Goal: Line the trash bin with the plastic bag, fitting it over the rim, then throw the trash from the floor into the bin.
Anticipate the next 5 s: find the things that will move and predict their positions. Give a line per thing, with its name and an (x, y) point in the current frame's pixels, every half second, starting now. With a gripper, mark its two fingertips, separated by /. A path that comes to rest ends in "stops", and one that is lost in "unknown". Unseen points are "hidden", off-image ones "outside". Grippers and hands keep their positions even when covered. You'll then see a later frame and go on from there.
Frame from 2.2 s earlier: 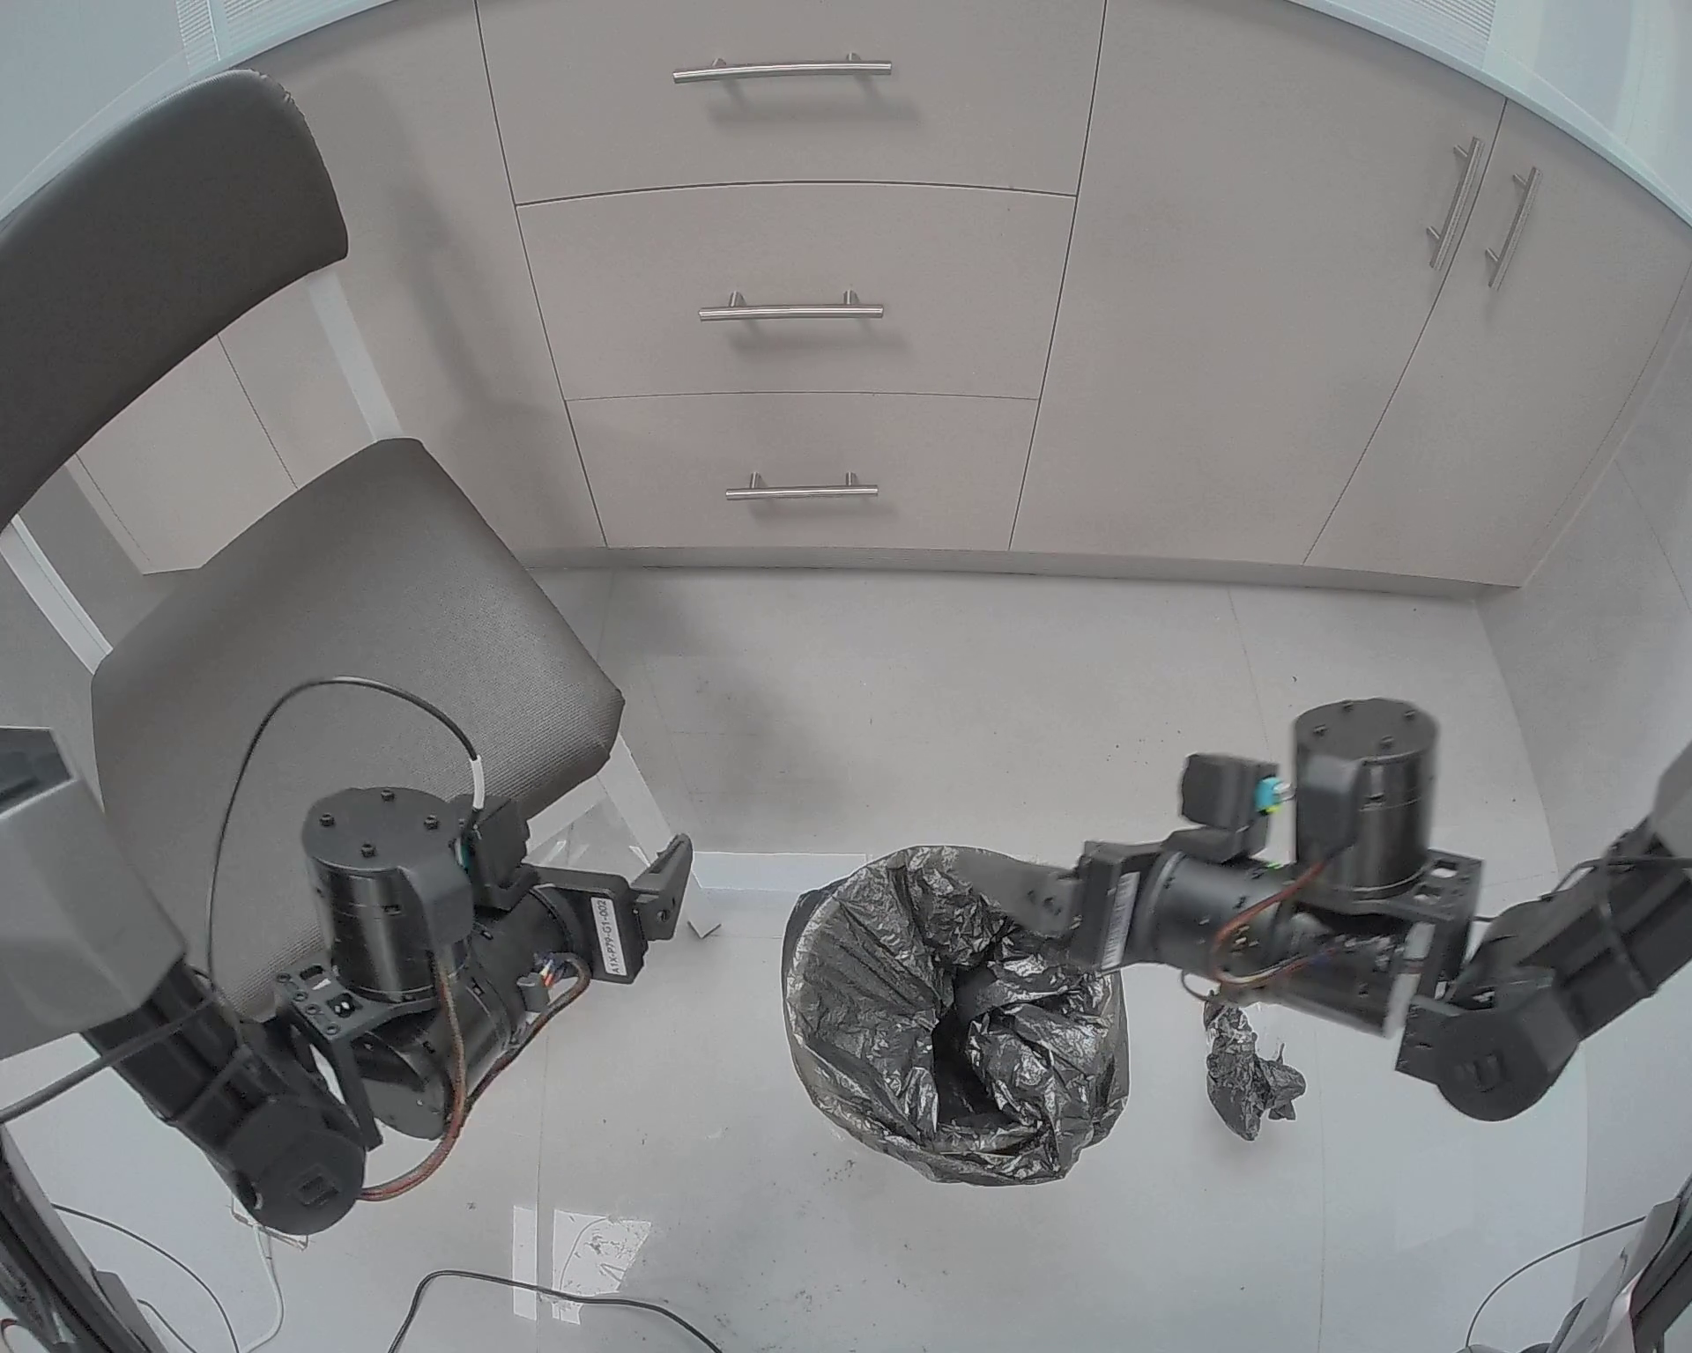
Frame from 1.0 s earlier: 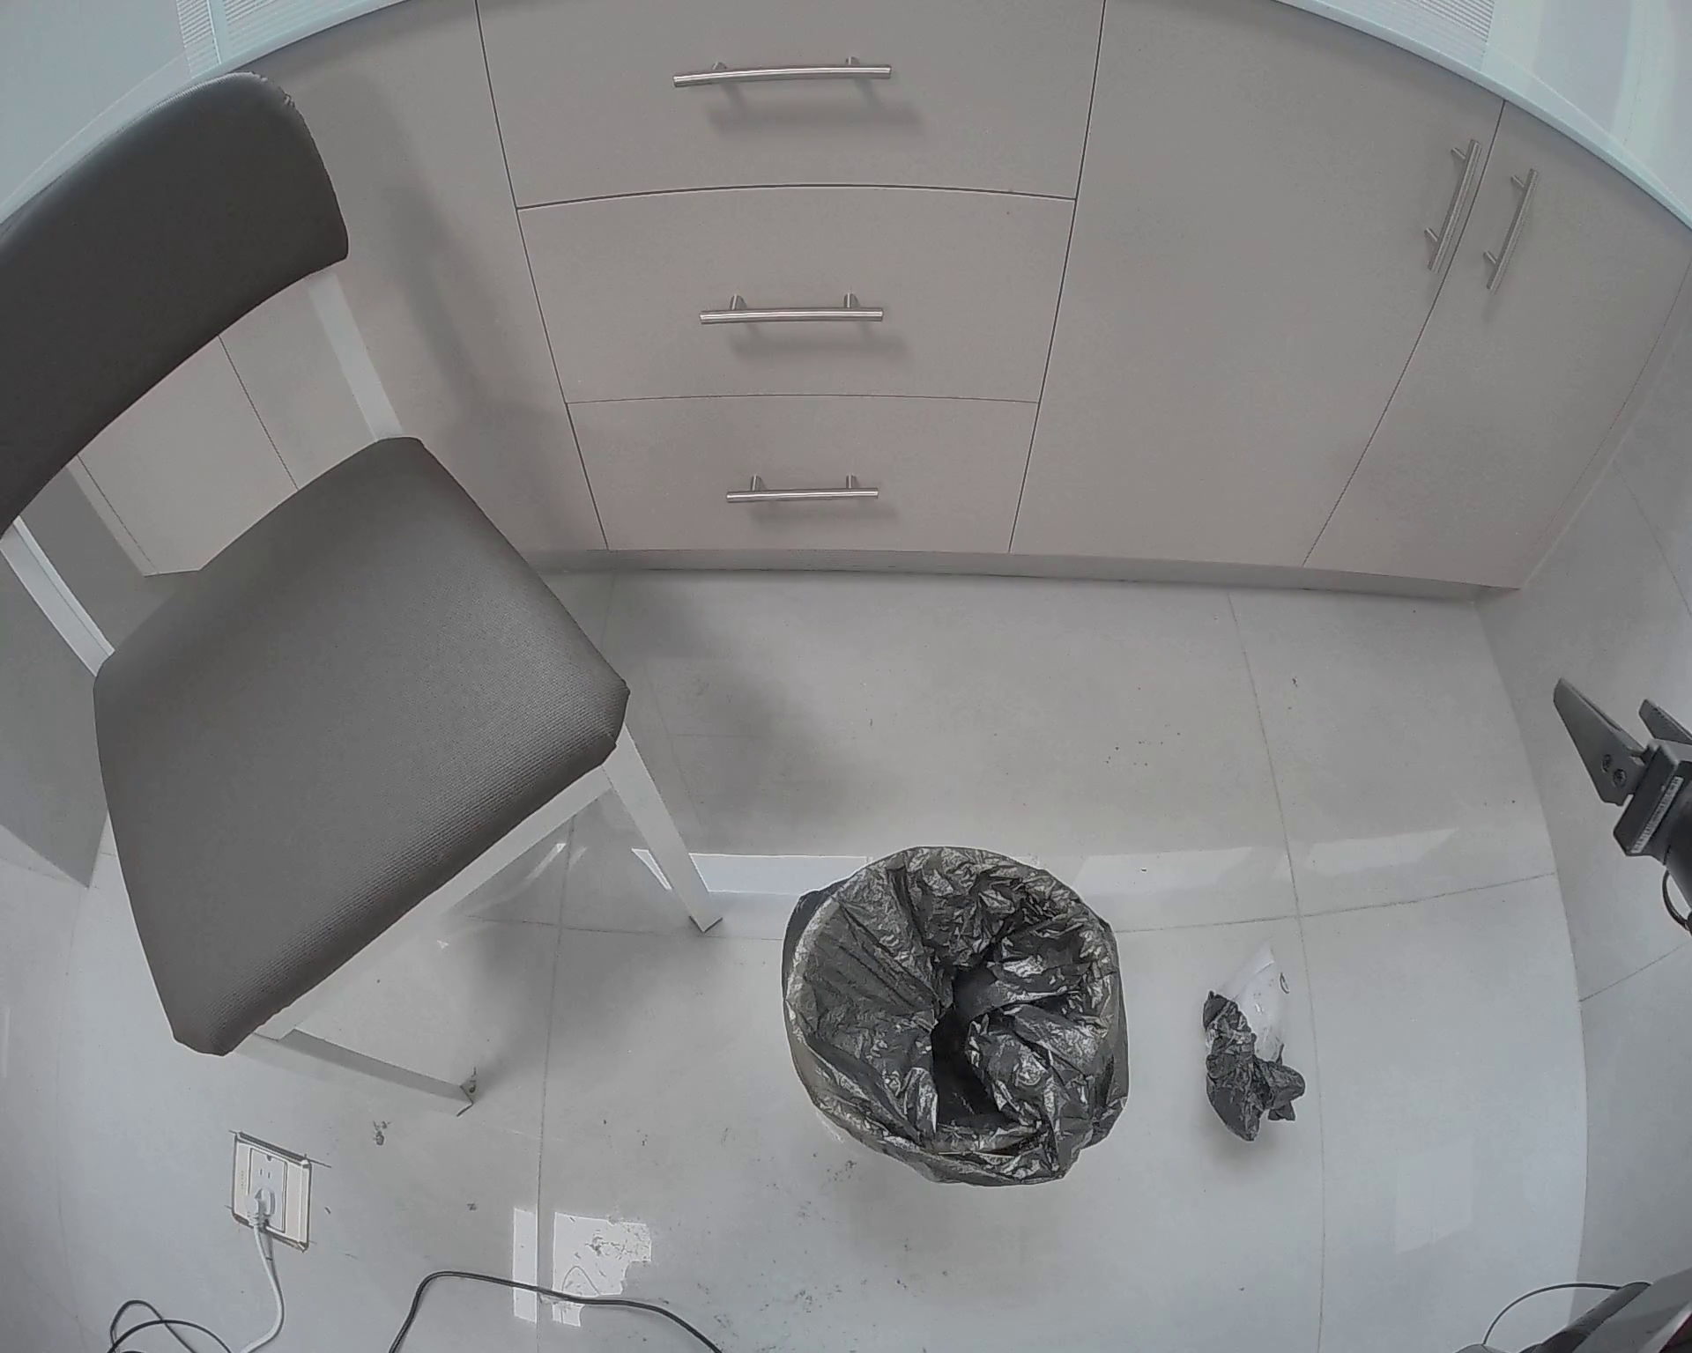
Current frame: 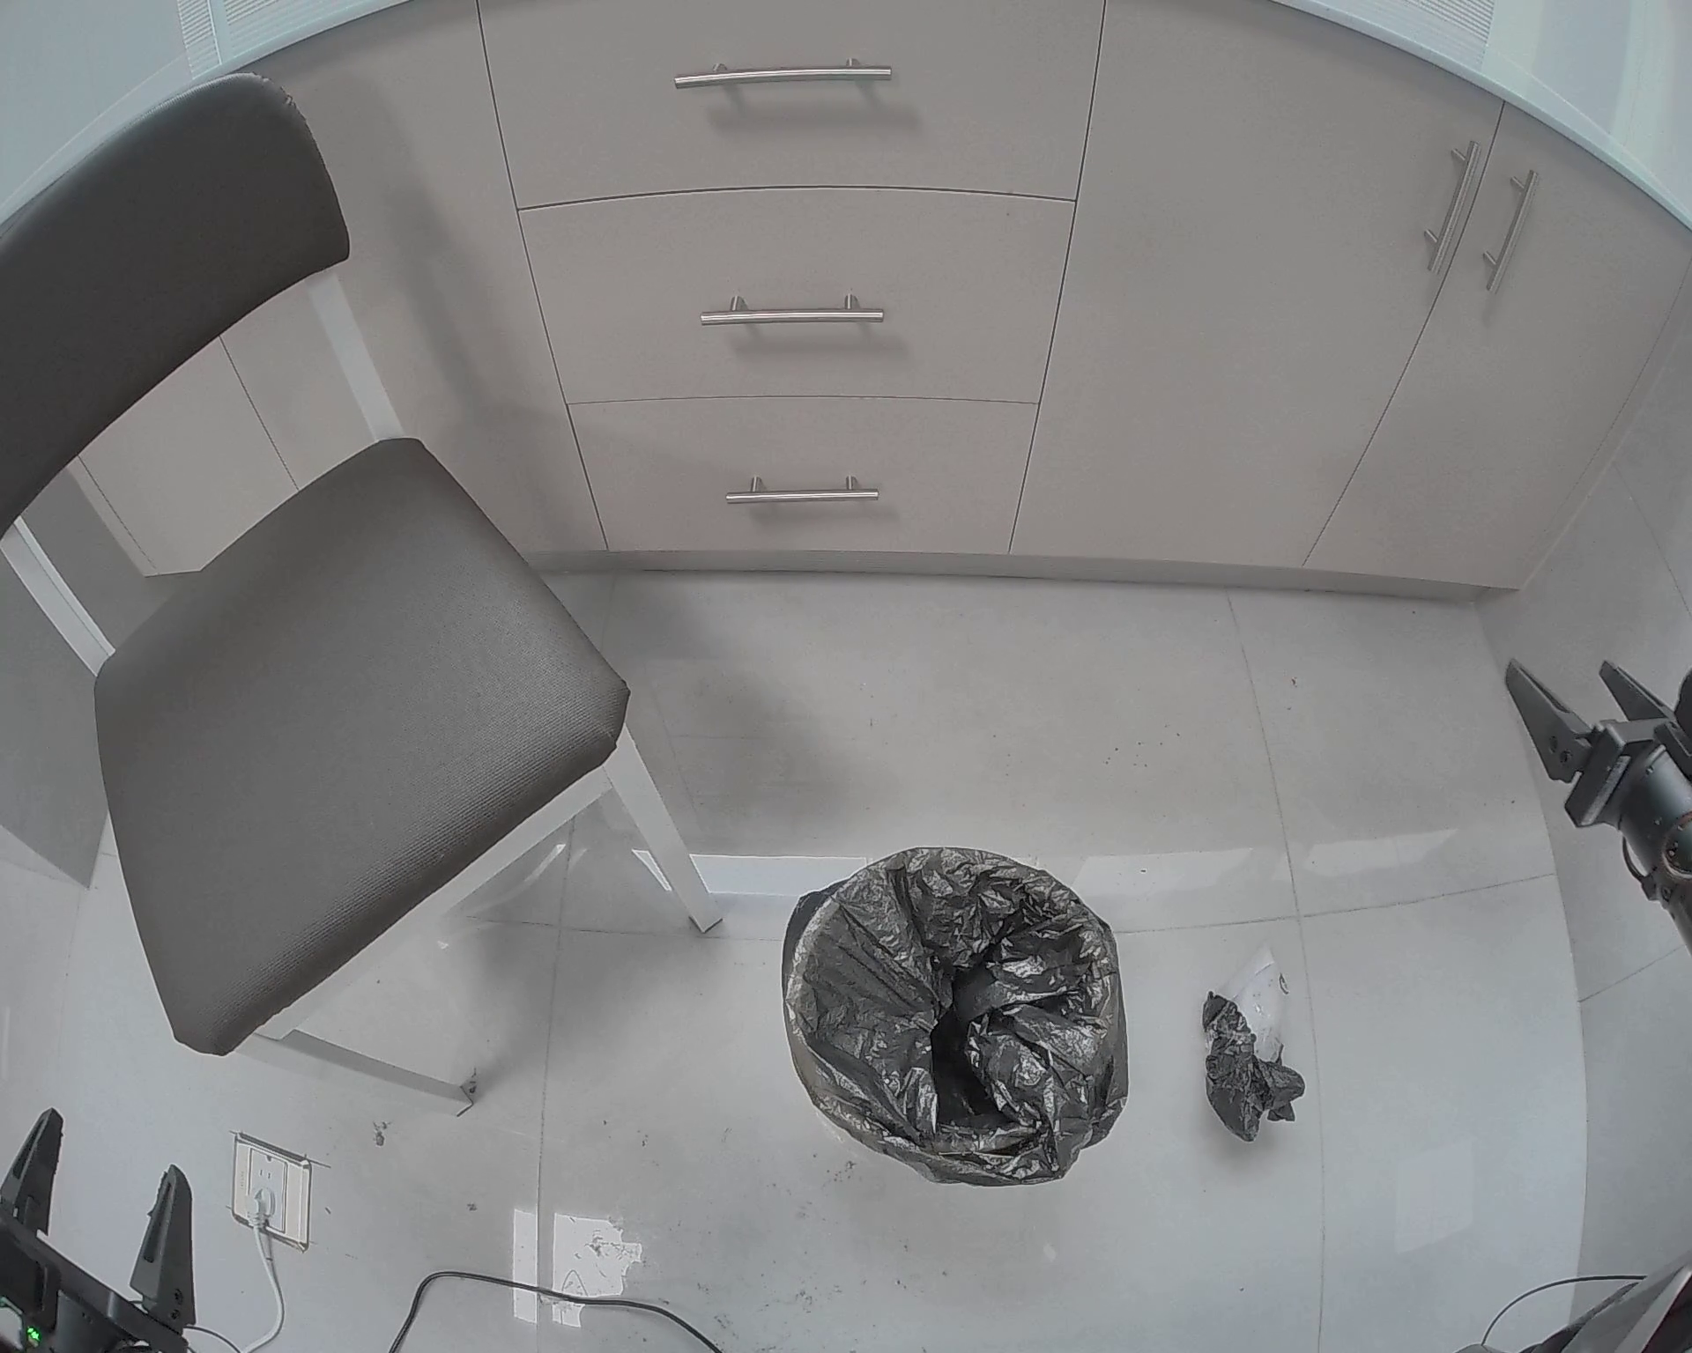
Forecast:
crumpled black and white plastic trash: (1251, 1049) (1251, 1049) (1251, 1049) (1251, 1049) (1250, 1050) (1249, 1051) (1256, 1042) (1275, 997) (1275, 876) (1185, 842) (1053, 944)
robot's left gripper: (63, 1119)/(180, 1173) (81, 1136)/(198, 1190) (88, 1140)/(205, 1197) stops
robot's right gripper: (1515, 662)/(1605, 663) (1382, 727)/(1475, 730) (1305, 752)/(1390, 762) (1238, 909)/(1321, 910) (1203, 994)/(1283, 997) (1231, 992)/(1255, 992) (1243, 996)/(1251, 996) (1267, 949)/(1274, 949) (1261, 794)/(1269, 793) (1113, 702)/(1124, 700) (934, 820)/(947, 816)

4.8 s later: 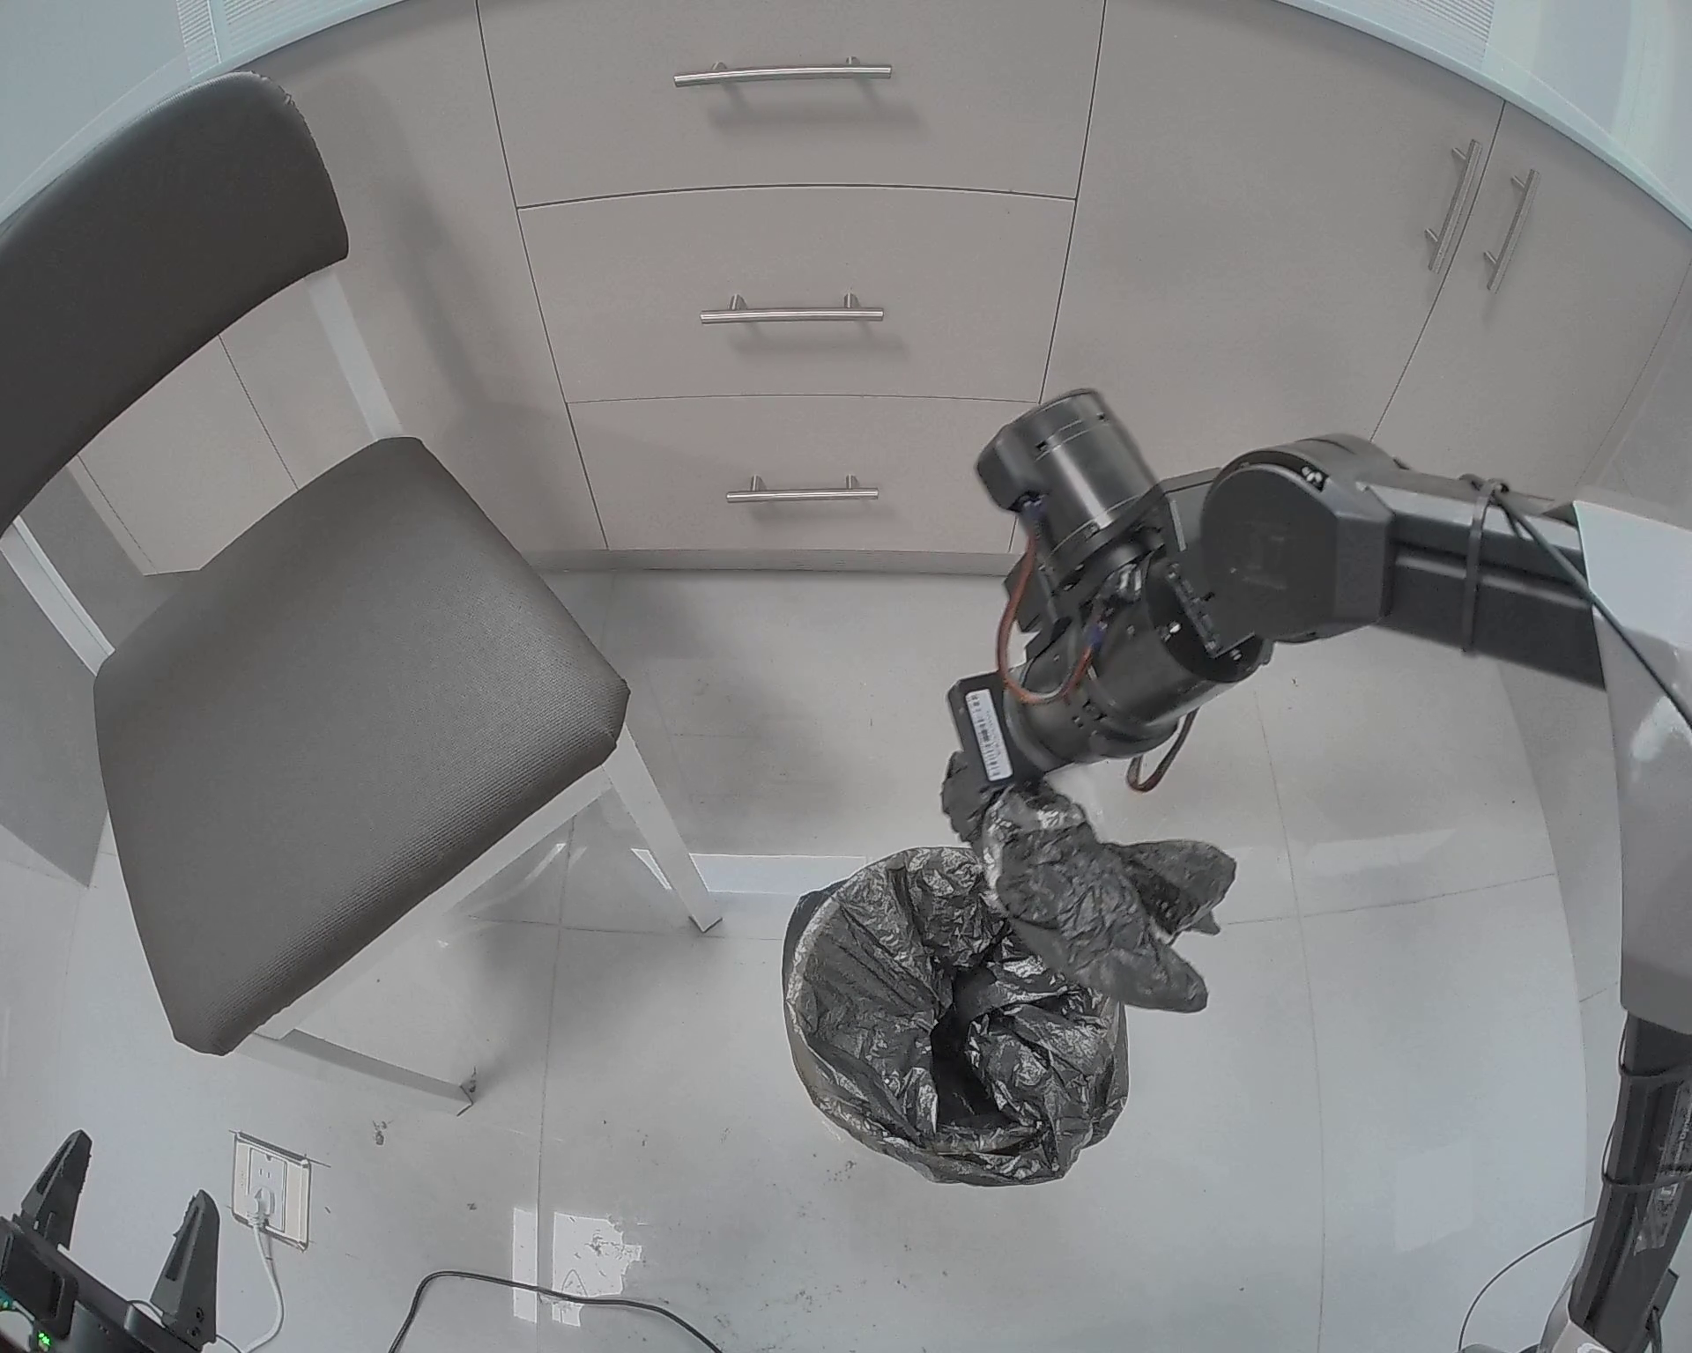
crumpled black and white plastic trash: (1092, 888) (994, 1028) (1012, 1081) (990, 1061) (968, 1042) (954, 1031) (954, 1028) (954, 1028) (940, 1023) (926, 1019) (915, 1015)
robot's right gripper: (993, 753)/(1005, 750) (905, 917)/(916, 912) (942, 1014)/(951, 1007) (891, 911)/(900, 904) (840, 920)/(918, 861) (829, 928)/(938, 847) (876, 877)/(881, 873) (904, 905)/(909, 901) (932, 959)/(937, 956) (932, 987)/(937, 984) (958, 995)/(963, 993)

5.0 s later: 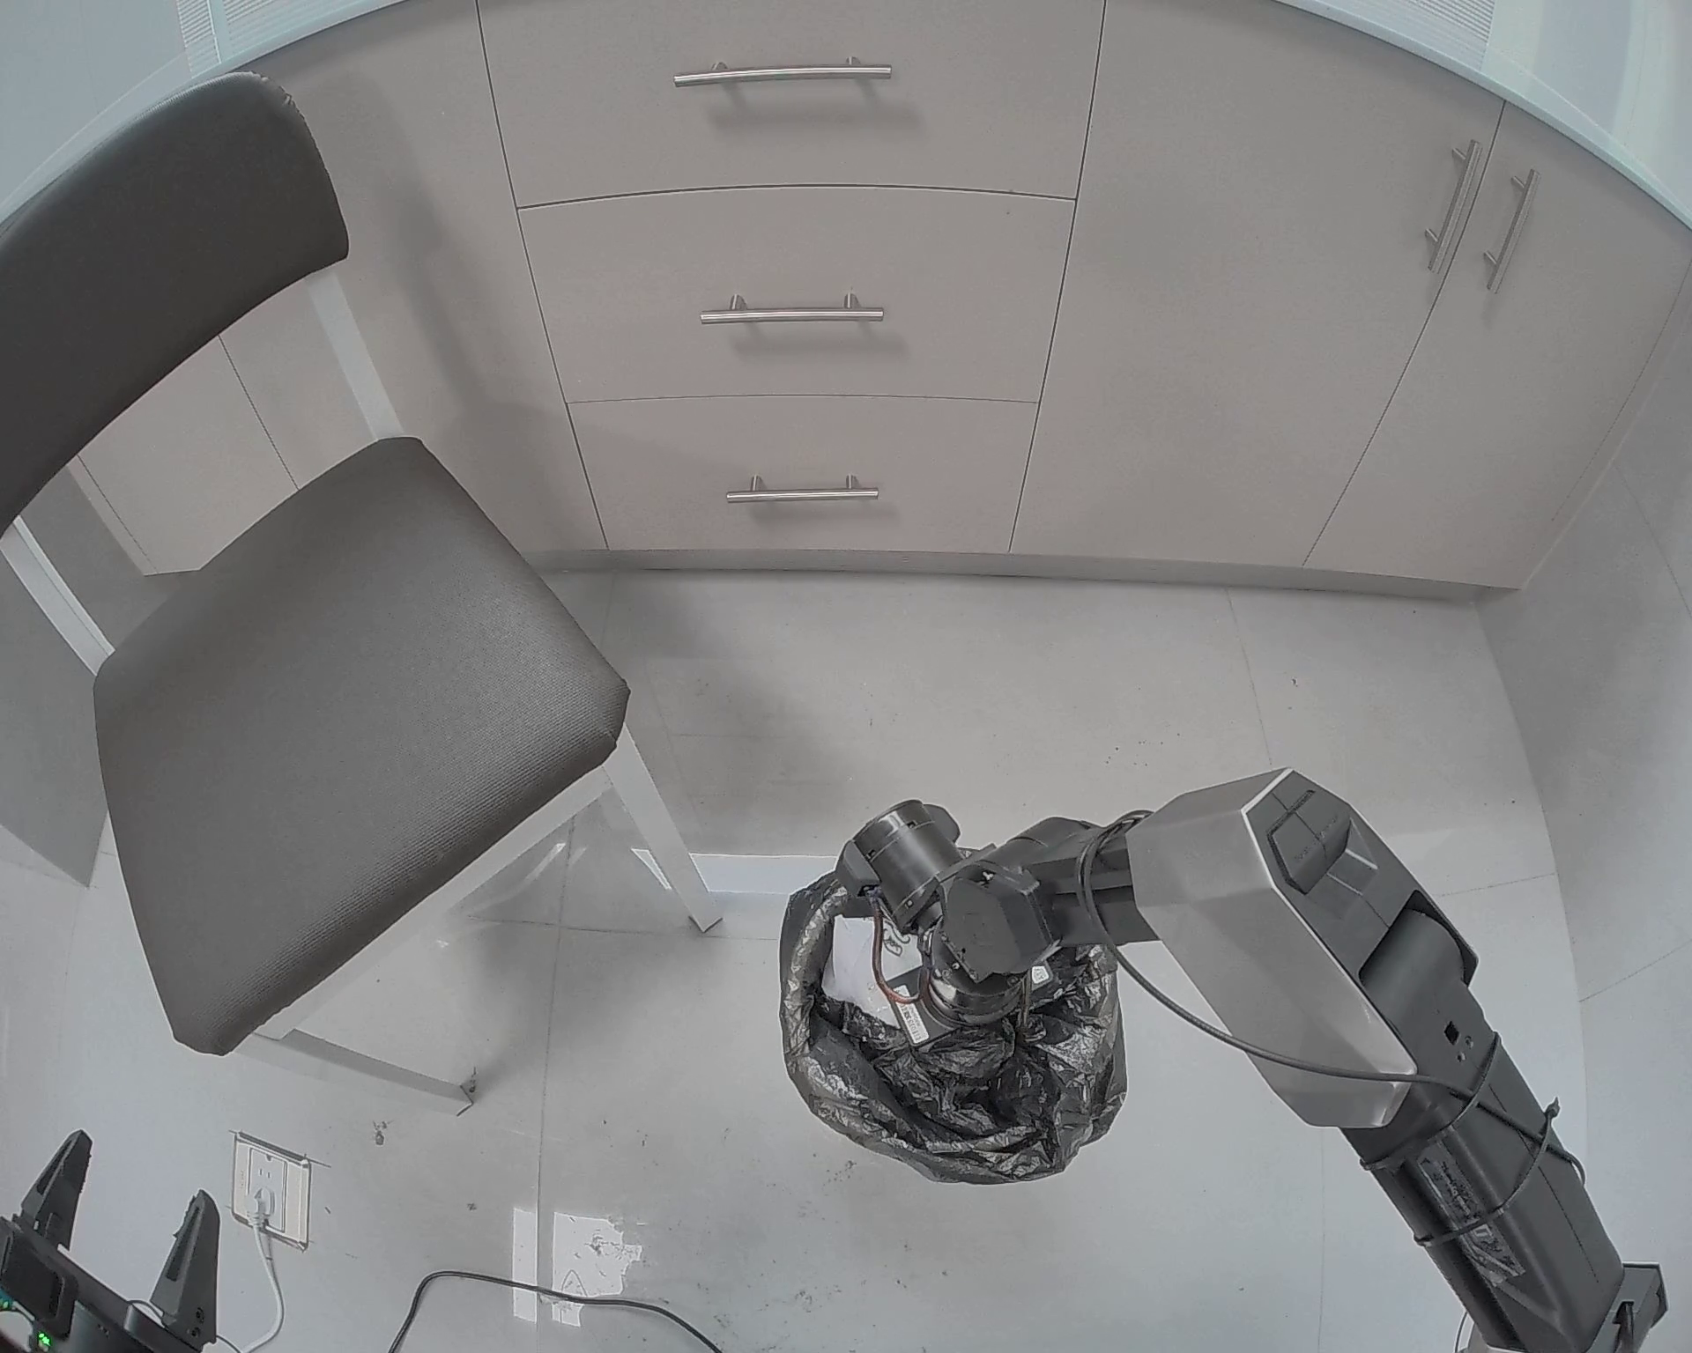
crumpled black and white plastic trash: (915, 1015) (924, 1021) (925, 1023) (925, 1025) (942, 1020) (962, 1012) stops
robot's right gripper: (958, 995)/(963, 993) (927, 945)/(933, 943) (866, 980)/(872, 978) (868, 1002)/(873, 999) (924, 992)/(929, 990) (963, 1006)/(968, 1004) (975, 1027)/(980, 1025) (959, 992)/(964, 990) (999, 769)/(1005, 767) (1414, 486)/(1420, 485) outside

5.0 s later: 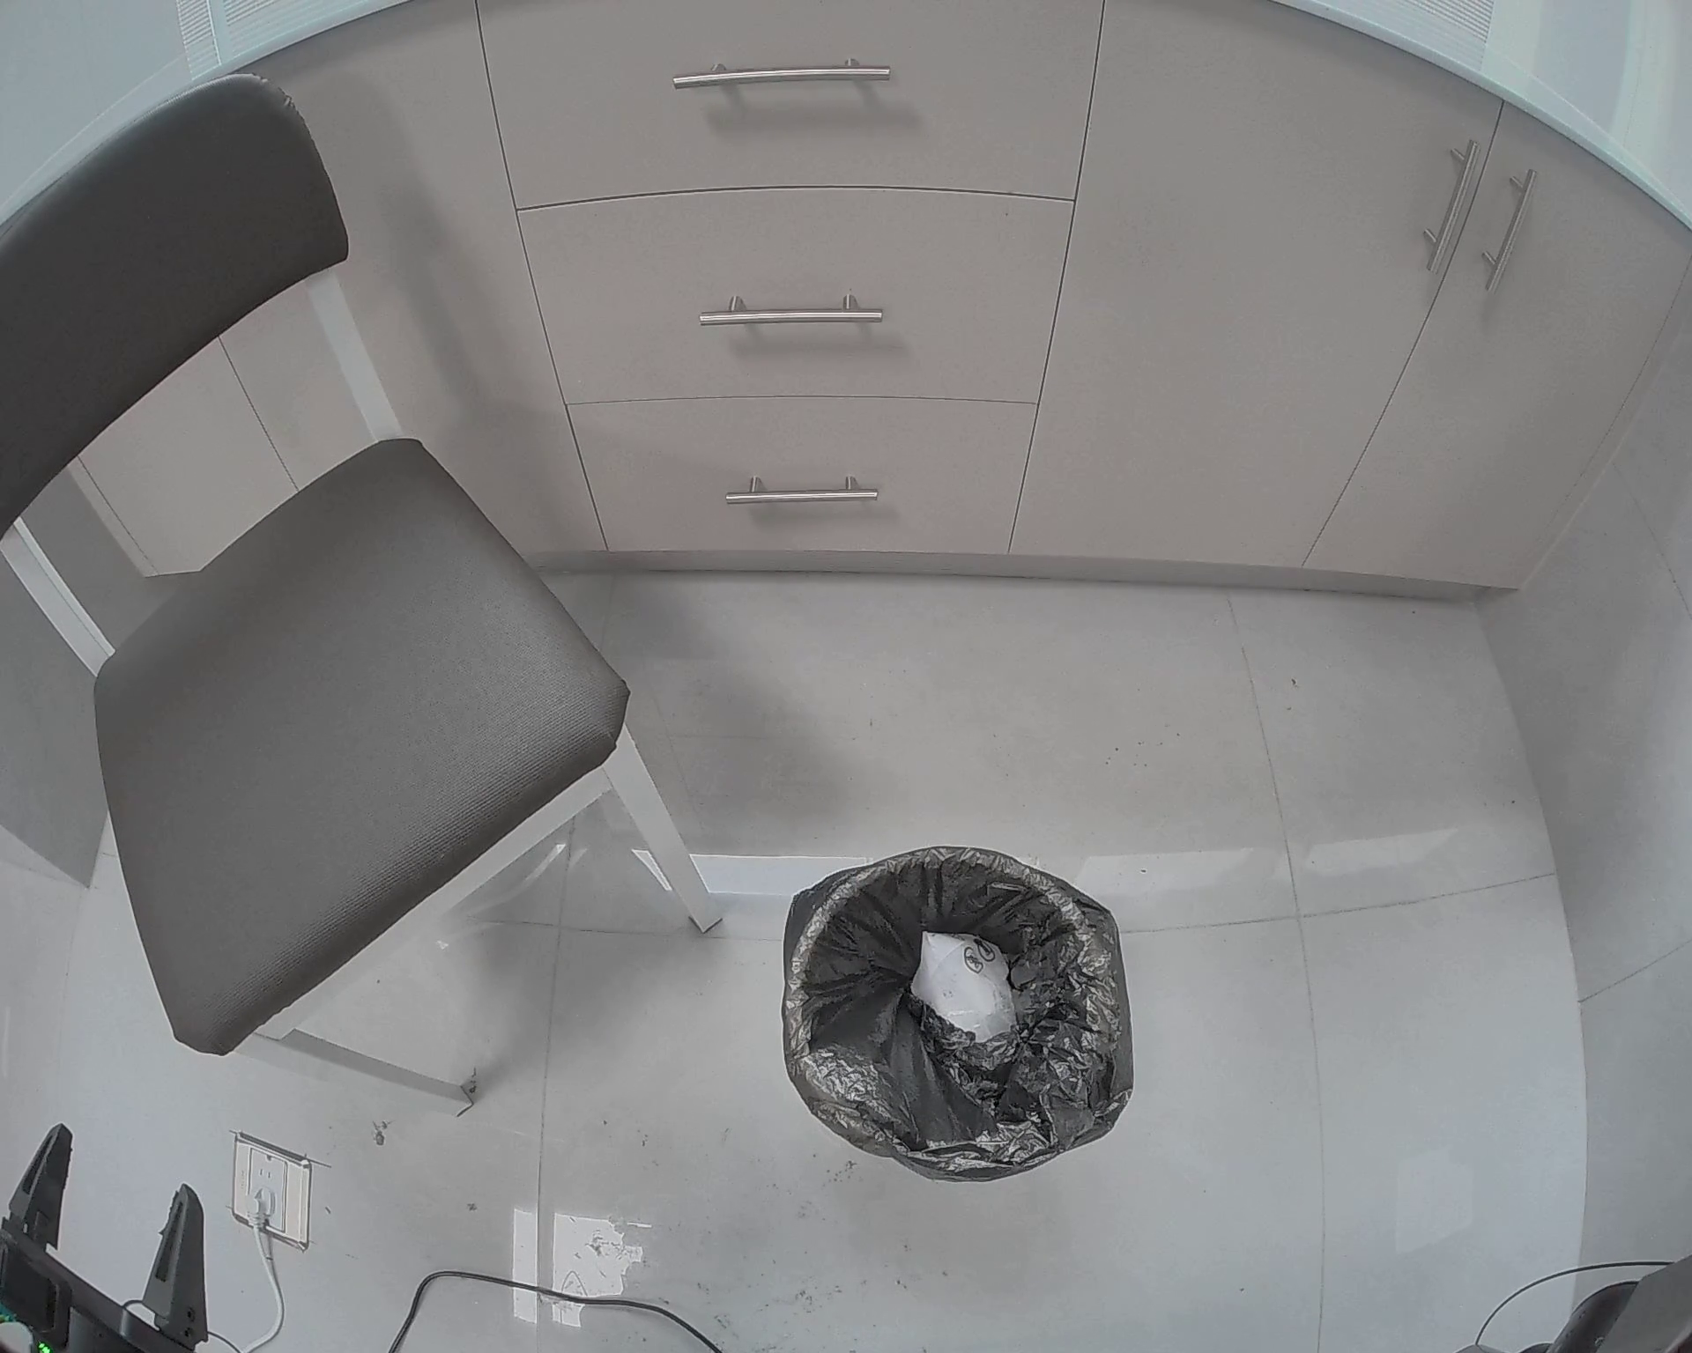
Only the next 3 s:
robot's right gripper: outside outside outside outside outside (1628, 1119)/(1632, 1116) (1626, 1119)/(1630, 1117)

